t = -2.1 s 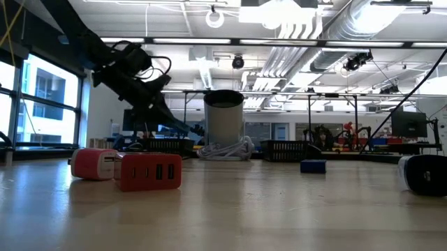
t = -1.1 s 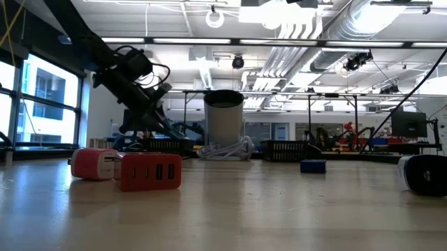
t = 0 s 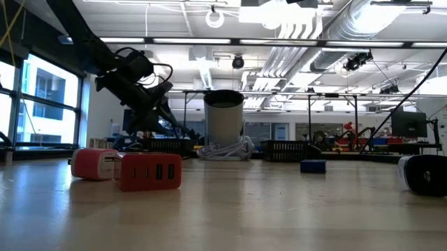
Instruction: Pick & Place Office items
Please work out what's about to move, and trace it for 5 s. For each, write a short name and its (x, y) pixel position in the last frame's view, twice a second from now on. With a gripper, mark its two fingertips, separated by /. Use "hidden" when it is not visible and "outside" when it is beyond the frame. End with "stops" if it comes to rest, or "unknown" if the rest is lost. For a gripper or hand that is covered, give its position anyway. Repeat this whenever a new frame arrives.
robot's left gripper: (169, 133)/(177, 125) (166, 68)/(168, 58) (135, 54)/(133, 42) (125, 63)/(119, 51) (122, 68)/(114, 57) (132, 75)/(126, 66) (133, 75)/(127, 66) (133, 75)/(126, 66) (133, 73)/(126, 63) (134, 71)/(128, 58) (134, 69)/(128, 55)
robot's right gripper: (286, 1)/(287, 1) (296, 19)/(296, 17) (320, 4)/(320, 6) (334, 38)/(333, 39) (320, 66)/(316, 67) (319, 80)/(311, 85) (307, 96)/(302, 104) (315, 88)/(306, 105) (358, 100)/(336, 107) (414, 115)/(368, 123) (434, 115)/(379, 117)

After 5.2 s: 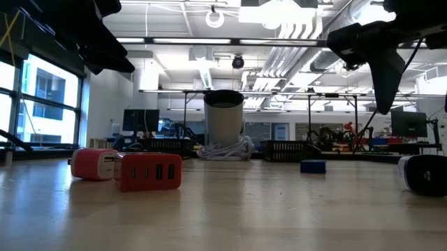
black and white USB charger: (424, 175) (424, 175) (424, 175) (424, 175) (423, 175) (422, 175) (385, 161) (334, 137) (251, 20) hidden hidden
robot's left gripper: (134, 69)/(128, 55) (135, 67)/(129, 53) (134, 67)/(128, 52) (134, 75)/(127, 61) (145, 40)/(132, 19) (143, 36)/(129, 13) (143, 35)/(129, 12) (146, 34)/(133, 10) (171, 2)/outside (191, 1)/outside outside
robot's right gripper: (446, 114)/(386, 114) outside/(389, 108) outside/(404, 154) outside/(389, 154) outside/(389, 162) outside/(394, 176) (402, 175)/(373, 171) (335, 139)/(317, 134) (247, 21)/(244, 18) outside outside

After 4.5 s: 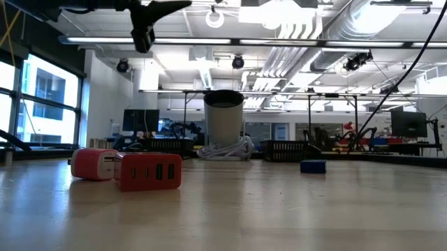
robot's left gripper: (191, 1)/outside outside outside outside outside outside outside outside stops

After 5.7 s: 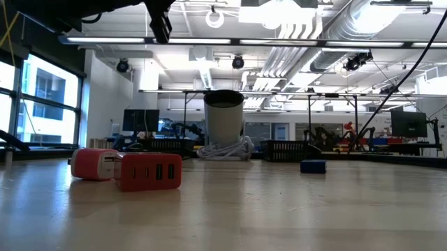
black and white USB charger: hidden hidden hidden hidden (291, 1) (317, 4) (299, 47) (292, 77) (291, 103) (285, 120) (277, 129)
robot's left gripper: outside outside outside (193, 7)/outside outside outside outside outside stops
robot's right gripper: outside outside outside (246, 6)/(247, 7) outside/(285, 3) outside (293, 40)/(293, 44) (280, 80)/(282, 82) (281, 105)/(285, 107) (280, 116)/(284, 118) (271, 132)/(275, 133)

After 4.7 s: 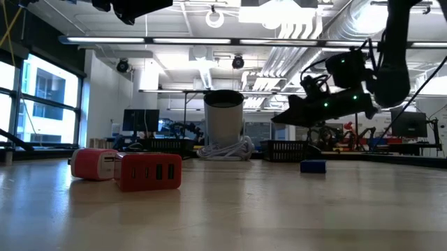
black and white USB charger: (279, 122) (276, 134) (276, 149) hidden hidden hidden hidden hidden hidden hidden hidden
robot's left gripper: outside outside outside outside (170, 9)/outside (141, 20)/(135, 5) (118, 20)/outside (108, 38)/(89, 14) (112, 46)/(95, 23) (119, 55)/(99, 36) (131, 57)/(111, 46)
robot's right gripper: (274, 120)/(278, 121) (271, 131)/(275, 132) (268, 131)/(277, 134) (263, 114)/(270, 120) (274, 48)/(277, 53) (331, 32)/(325, 42) (338, 52)/(327, 61) (323, 58)/(312, 65) (313, 58)/(303, 64) (307, 43)/(299, 54) (303, 29)/(296, 45)

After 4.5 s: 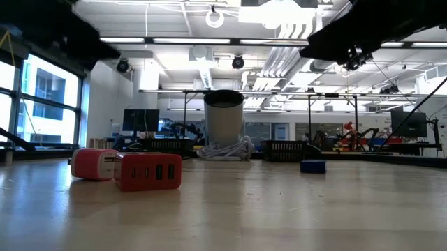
robot's left gripper: (119, 55)/(99, 36) (131, 57)/(111, 46) (131, 87)/(113, 84) (117, 87)/(94, 86) (82, 94)/(43, 81) (104, 107)/(64, 97) (103, 125)/(62, 113) (106, 130)/(66, 118) (101, 152)/(59, 142) (112, 148)/(76, 135) (106, 145)/(68, 128)
robot's right gripper: (307, 43)/(299, 54) (303, 29)/(296, 45) (302, 26)/(296, 44) (301, 21)/(295, 41) (297, 26)/(295, 44) (297, 28)/(295, 45) (298, 33)/(296, 50) stops

